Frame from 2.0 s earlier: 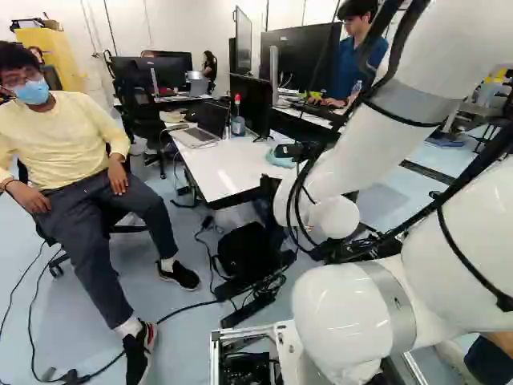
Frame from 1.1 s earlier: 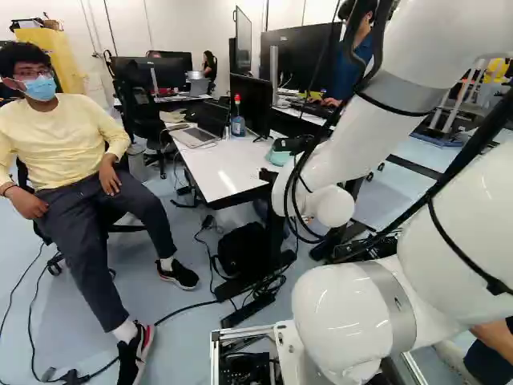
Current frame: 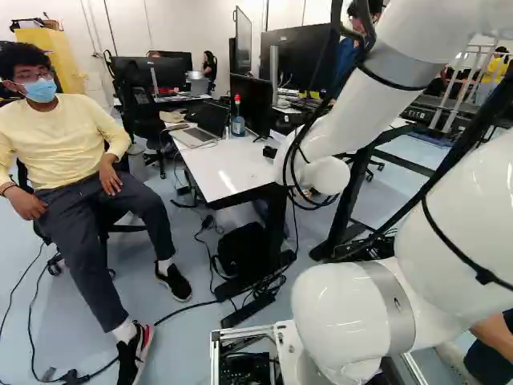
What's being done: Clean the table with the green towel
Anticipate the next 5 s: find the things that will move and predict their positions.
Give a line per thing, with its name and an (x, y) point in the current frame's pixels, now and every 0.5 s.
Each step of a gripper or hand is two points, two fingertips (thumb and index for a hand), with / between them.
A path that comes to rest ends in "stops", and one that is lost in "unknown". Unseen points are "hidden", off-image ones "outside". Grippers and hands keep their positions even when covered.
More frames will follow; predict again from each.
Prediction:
operator's right hand: outside (489, 292)/(473, 278) (484, 290)/(468, 276) (484, 290)/(466, 276) (484, 290)/(464, 275) (484, 290)/(462, 275) (483, 289)/(460, 277) (481, 287)/(458, 278) stops
robot's right gripper: (267, 148)/(301, 148) (273, 143)/(306, 143) (279, 139)/(310, 140) (283, 139)/(314, 140) (284, 138)/(313, 140) (282, 136)/(312, 139) (280, 136)/(309, 140) (279, 135)/(307, 139) (279, 136)/(306, 140) (280, 139)/(306, 144) (279, 145)/(305, 149)

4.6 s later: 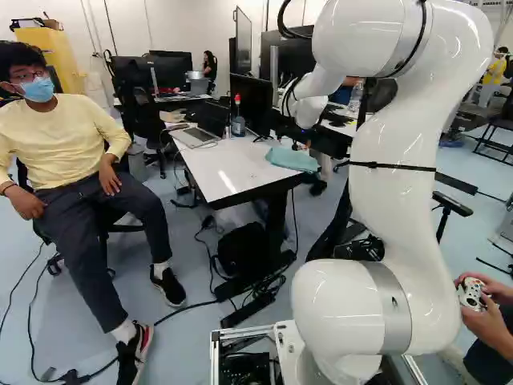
seated person's left hand: (46, 206)/(41, 216) (46, 206)/(41, 216) (46, 206)/(41, 216) (46, 206)/(41, 216) (46, 207)/(43, 217) (49, 210)/(47, 220) (51, 210)/(49, 219) (51, 210)/(49, 219) (50, 210)/(48, 219) (52, 210)/(49, 218) (59, 210)/(54, 218)
robot's right gripper: (280, 140)/(306, 145) (279, 146)/(305, 150) (279, 147)/(305, 151) (279, 149)/(305, 153) (279, 151)/(304, 155) (278, 153)/(304, 157) (279, 155)/(305, 156) stops

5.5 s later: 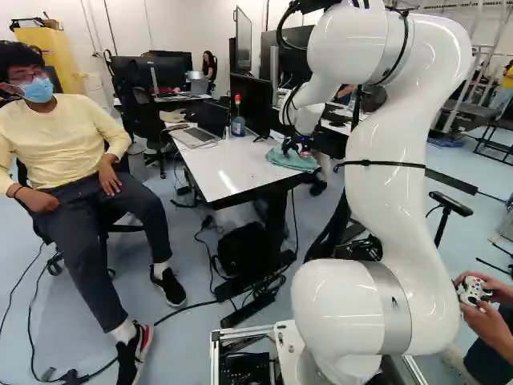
green towel: (292, 159) (292, 159) (292, 159) (292, 158) (292, 158) (293, 156) (294, 155) (294, 154) (294, 150) (290, 145) (284, 138)
robot's right gripper: (284, 155)/(300, 156) (287, 156)/(296, 156) (290, 156)/(293, 156) (290, 155)/(292, 155) (292, 149)/(293, 149) (293, 146)/(294, 146) (294, 143)/(295, 143) (295, 140)/(297, 140) (293, 136)/(295, 136) (289, 131)/(290, 131) (283, 123)/(284, 123)

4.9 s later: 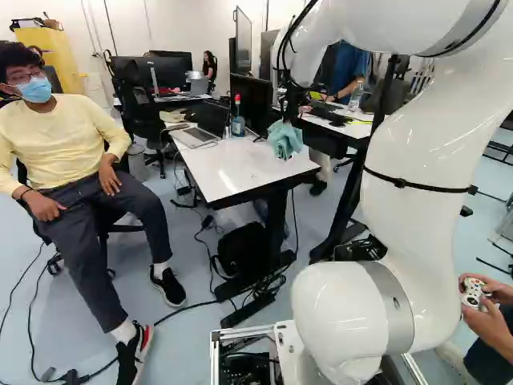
green towel: (285, 139) (278, 135) (271, 135) (262, 137) (256, 140) (253, 142) (252, 144) (252, 153) (250, 156) (248, 161) (248, 165)
seated person's left hand: (67, 209)/(59, 217) (64, 190)/(65, 201) (72, 195)/(64, 202) stops
robot's right gripper: (284, 124)/(285, 125) (277, 119)/(279, 120) (269, 120)/(271, 120) (260, 121)/(262, 121) (253, 124)/(255, 124) (249, 125)/(251, 125) (249, 128)/(251, 128) (249, 137)/(250, 137) (247, 141)/(249, 140) (245, 146)/(247, 146) (244, 152)/(246, 152)

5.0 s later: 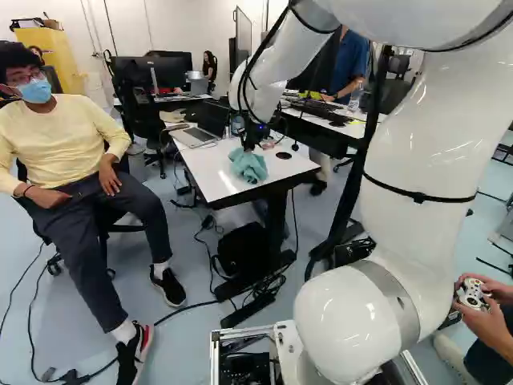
green towel: (248, 165) (248, 169) (248, 170) (248, 171) (248, 172) (248, 172) (249, 172) (249, 173) (250, 174) (252, 176) (258, 176)
robot's right gripper: (244, 152)/(246, 152) (244, 159)/(246, 159) (244, 162)/(246, 162) (244, 162)/(246, 162) (244, 164)/(246, 164) (244, 165)/(246, 164) (245, 167)/(246, 166) (245, 169)/(247, 168) (246, 171)/(248, 171) (246, 172)/(248, 172) (256, 175)/(257, 174)

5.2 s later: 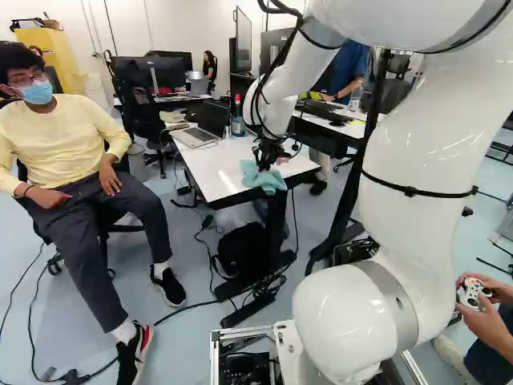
green towel: (262, 176) (259, 173) (252, 171) (246, 174) (251, 177) (260, 178) (264, 175) (259, 174) (255, 173) (251, 171) (249, 169)
robot's right gripper: (260, 173)/(262, 173) (258, 168)/(260, 168) (247, 166)/(249, 166) (240, 170)/(241, 170) (246, 175)/(247, 175) (258, 174)/(259, 174) (259, 169)/(260, 169) (248, 167)/(249, 167) (243, 168)/(244, 168) (243, 165)/(244, 165) (243, 158)/(244, 158)

